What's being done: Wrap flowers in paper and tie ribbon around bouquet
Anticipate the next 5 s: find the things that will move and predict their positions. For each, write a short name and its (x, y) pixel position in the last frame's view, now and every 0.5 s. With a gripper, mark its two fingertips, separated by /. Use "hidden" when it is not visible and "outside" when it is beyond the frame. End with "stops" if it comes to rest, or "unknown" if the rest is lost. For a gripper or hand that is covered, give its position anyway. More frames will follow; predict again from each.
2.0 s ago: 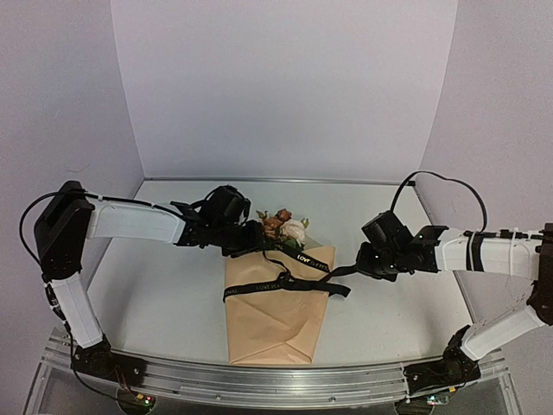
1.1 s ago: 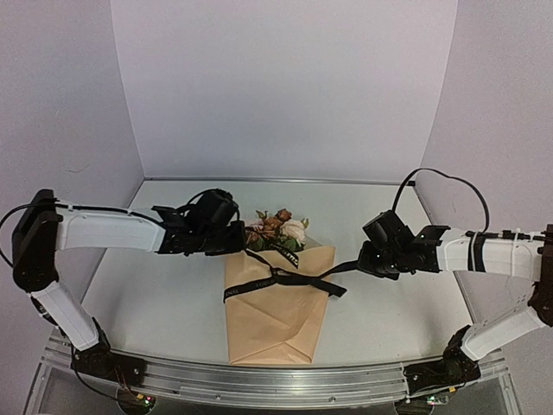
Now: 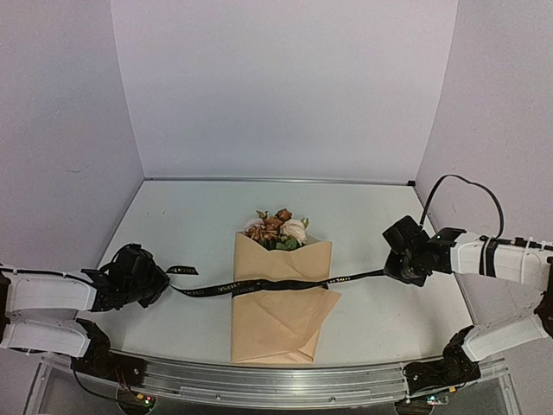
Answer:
black printed ribbon: (264, 284) (268, 285) (273, 286) (275, 286) (275, 286) (275, 286) (275, 287) (275, 287) (276, 286) (273, 284) (271, 287)
left gripper: (169, 280)/(168, 284) (185, 277)/(177, 291) (202, 273)/(188, 298) (209, 271)/(192, 301) (207, 270)/(190, 300) (209, 272)/(194, 302) (218, 283)/(207, 308) (222, 293)/(218, 304) (217, 294)/(215, 299) (192, 279)/(190, 282) (160, 280)/(158, 283)
right gripper: (384, 271)/(385, 275) (383, 272)/(393, 279) (383, 273)/(400, 284) (365, 274)/(401, 295) (332, 267)/(359, 293) (322, 268)/(341, 291) (326, 269)/(334, 282) (327, 270)/(331, 277) (339, 263)/(341, 268) (367, 277)/(370, 282) (388, 282)/(390, 287)

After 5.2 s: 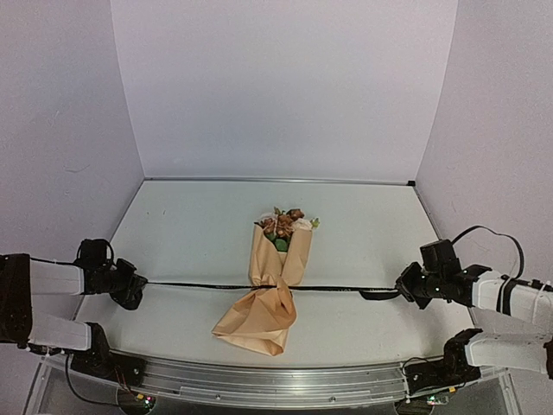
left gripper: (147, 280)/(145, 284) (142, 285)/(140, 289) (147, 252)/(136, 271) (177, 245)/(165, 266) (217, 266)/(205, 288) (232, 273)/(221, 295) (233, 277)/(225, 292) (234, 281)/(229, 290) (235, 284)/(232, 288) stops
right gripper: (396, 284)/(398, 290) (404, 284)/(407, 290) (402, 274)/(422, 296) (359, 270)/(379, 296) (316, 275)/(333, 305) (305, 278)/(314, 302) (312, 271)/(321, 291) (318, 264)/(327, 279) (325, 258)/(334, 268) (302, 272)/(308, 283) (284, 288)/(289, 299)

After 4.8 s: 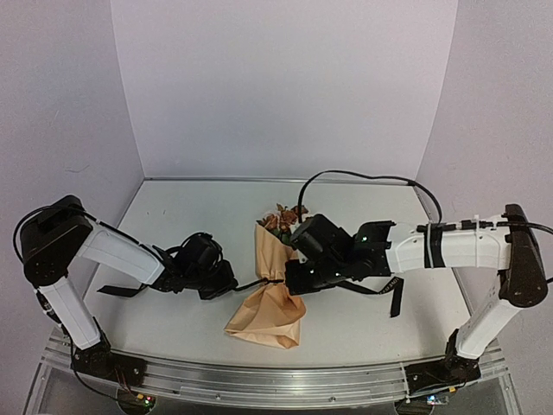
black printed ribbon: (262, 284) (262, 284) (262, 284) (261, 284) (261, 285) (262, 285) (262, 285) (264, 284) (270, 283) (281, 282) (282, 282)
left gripper: (238, 284)/(235, 288) (238, 284)/(236, 288) (239, 284)/(236, 288) (239, 285)/(237, 289) (240, 285)/(238, 290) (240, 285)/(238, 289) (240, 285)/(238, 289) (241, 282)/(239, 286) (256, 262)/(253, 266) (296, 260)/(295, 263) (299, 259)/(297, 262)
right gripper: (287, 282)/(291, 292) (279, 299)/(286, 313) (289, 285)/(296, 299) (281, 293)/(288, 307) (271, 303)/(279, 318) (274, 295)/(283, 309) (277, 286)/(286, 299) (274, 293)/(283, 310) (278, 287)/(286, 302) (307, 274)/(311, 285) (302, 252)/(309, 264)

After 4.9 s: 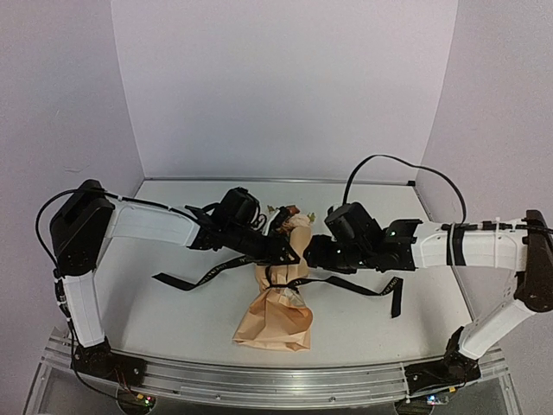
left gripper: (299, 259)/(297, 262) (296, 263)/(294, 266) (293, 267)/(291, 270) (290, 263)/(282, 269) (277, 243)/(274, 248) (281, 246)/(277, 251) (288, 258)/(283, 263) (291, 268)/(287, 273) (290, 270)/(286, 275) stops
right gripper: (304, 253)/(310, 265) (290, 244)/(300, 255) (284, 249)/(297, 261) (291, 258)/(296, 263) (296, 254)/(299, 258) (293, 249)/(295, 254) (293, 247)/(295, 252) (295, 246)/(298, 251) (297, 248)/(300, 253) (299, 246)/(301, 253) (329, 261)/(339, 272)

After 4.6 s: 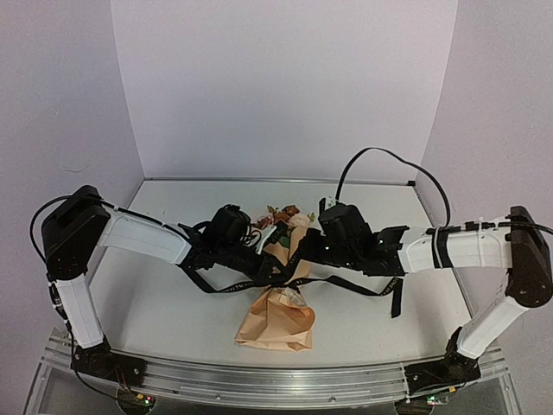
black printed ribbon: (288, 280) (288, 280) (288, 280) (288, 280) (288, 280) (282, 276) (273, 268) (269, 268) stops
left gripper: (289, 274)/(285, 278) (287, 269)/(283, 276) (285, 265)/(281, 274) (284, 266)/(280, 275) (282, 269)/(276, 277) (282, 269)/(276, 277) (282, 269)/(276, 278) (281, 271)/(276, 277) (289, 260)/(285, 268) (289, 255)/(283, 265) (289, 253)/(283, 265)
right gripper: (299, 246)/(302, 252) (337, 265)/(349, 277) (375, 285)/(396, 302) (380, 283)/(400, 296) (387, 282)/(392, 285) (358, 248)/(362, 251) (307, 209)/(310, 214) (284, 213)/(288, 218) (276, 224)/(281, 229) (270, 223)/(284, 235) (280, 217)/(298, 230)

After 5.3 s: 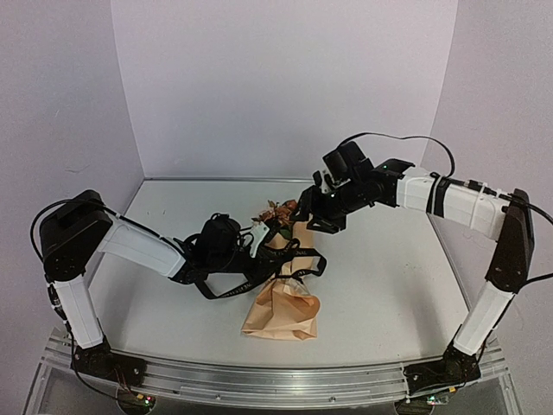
left gripper: (289, 253)/(283, 265) (289, 253)/(283, 265) (274, 241)/(267, 254) (266, 232)/(261, 245) (264, 230)/(262, 243) (262, 236)/(259, 245) (255, 237)/(254, 241) (241, 227)/(239, 232) (269, 250)/(267, 254) (300, 274)/(298, 278) (317, 281)/(314, 285)
right gripper: (291, 218)/(308, 228) (292, 241)/(304, 246) (297, 238)/(304, 243) (299, 236)/(303, 241) (299, 236)/(302, 241) (299, 236)/(302, 241) (295, 235)/(298, 240) (283, 228)/(287, 232) (281, 223)/(284, 228) (278, 218)/(282, 223) (280, 217)/(284, 222)

